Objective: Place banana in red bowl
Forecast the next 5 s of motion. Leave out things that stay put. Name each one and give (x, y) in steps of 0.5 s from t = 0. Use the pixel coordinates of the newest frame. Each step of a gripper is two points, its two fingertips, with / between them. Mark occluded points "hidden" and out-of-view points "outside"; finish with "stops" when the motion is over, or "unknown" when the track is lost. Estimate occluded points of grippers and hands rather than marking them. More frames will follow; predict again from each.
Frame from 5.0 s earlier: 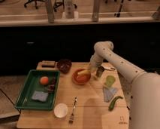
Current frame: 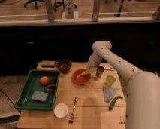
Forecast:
robot's right gripper: (91, 76)/(87, 69) (88, 73)/(87, 71) (89, 75)/(86, 71) (88, 75)/(85, 71) (91, 77)/(83, 67) (92, 77)/(83, 66) stops

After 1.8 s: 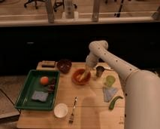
robot's right gripper: (89, 76)/(84, 69) (92, 77)/(83, 66) stops

